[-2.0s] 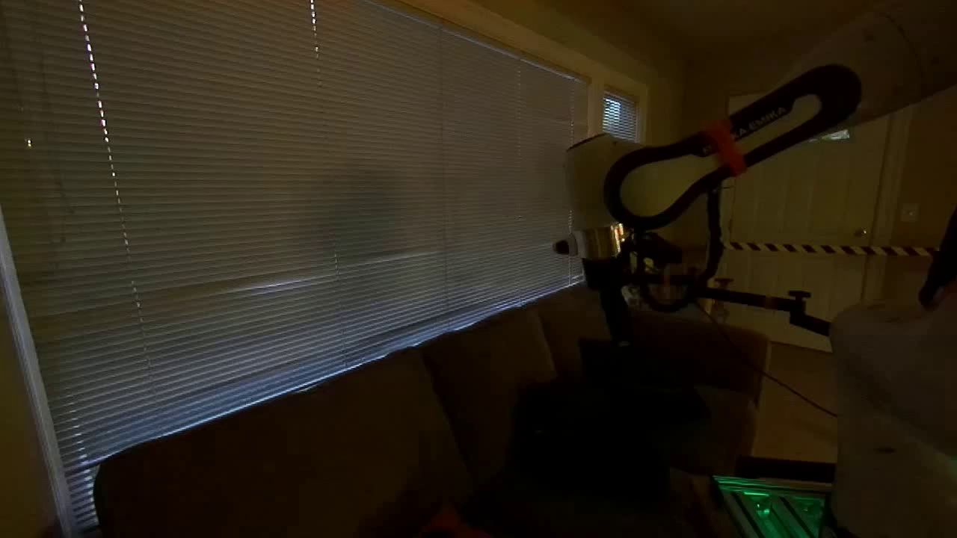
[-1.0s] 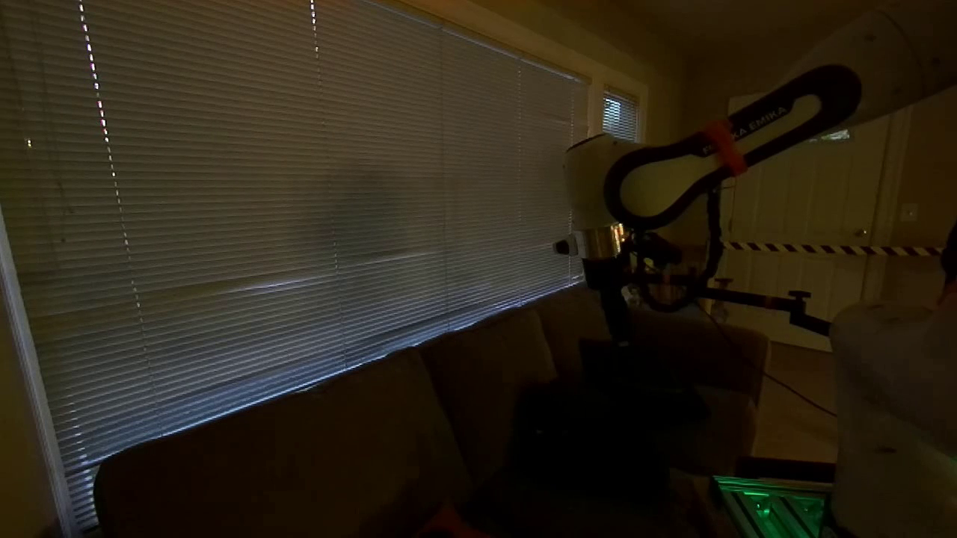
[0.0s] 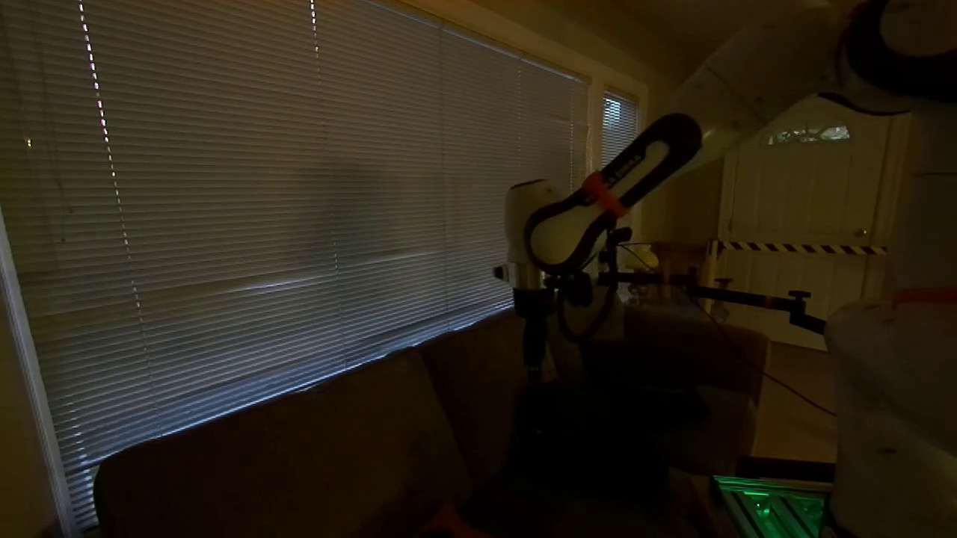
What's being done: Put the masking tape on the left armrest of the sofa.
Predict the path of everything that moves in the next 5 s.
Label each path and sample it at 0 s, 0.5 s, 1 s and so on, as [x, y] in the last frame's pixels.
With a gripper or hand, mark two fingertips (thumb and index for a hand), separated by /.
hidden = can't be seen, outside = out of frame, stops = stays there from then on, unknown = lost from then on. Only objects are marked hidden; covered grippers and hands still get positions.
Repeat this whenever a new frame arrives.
gripper: [540, 357]/[537, 379] [520, 390]/[511, 415] [523, 397]/[513, 422] [536, 430]/[528, 457] [530, 475]/[519, 506] [534, 515]/outside [528, 520]/outside [521, 529]/outside outside outside outside

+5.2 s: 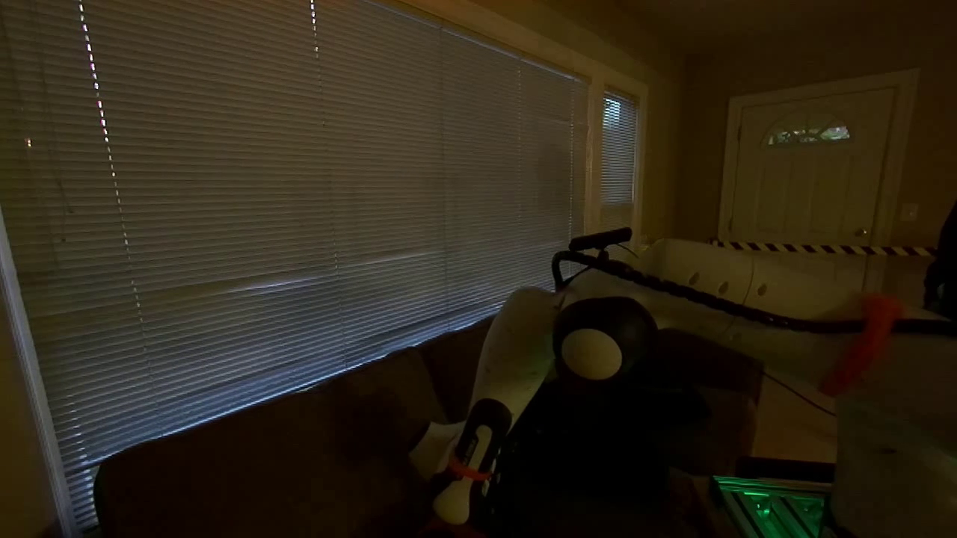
gripper: outside [534, 515]/outside [531, 510]/outside [521, 511]/outside [519, 529]/outside outside outside outside [544, 537]/outside [527, 528]/[527, 536] [471, 519]/[472, 528]

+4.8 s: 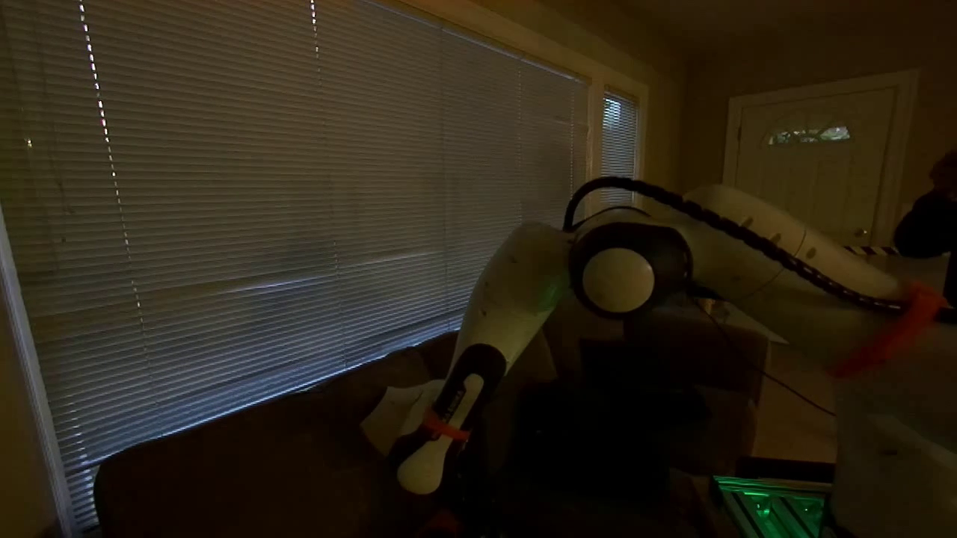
masking tape roll: hidden [426, 529] [417, 525] [365, 521] hidden hidden hidden hidden hidden hidden hidden
gripper: [496, 523]/[496, 532] [432, 512]/[431, 521] [427, 511]/[426, 520] [381, 498]/[380, 508] [308, 532]/outside outside outside outside outside outside outside

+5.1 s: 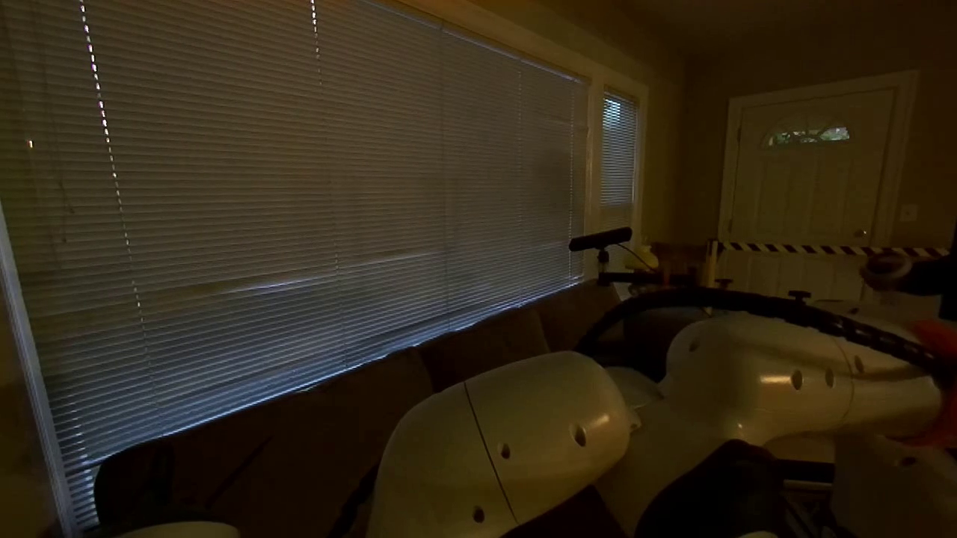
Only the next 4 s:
human hand: [878, 265]/[863, 273] [891, 282]/[876, 291] outside outside outside outside outside outside [893, 258]/[879, 268]

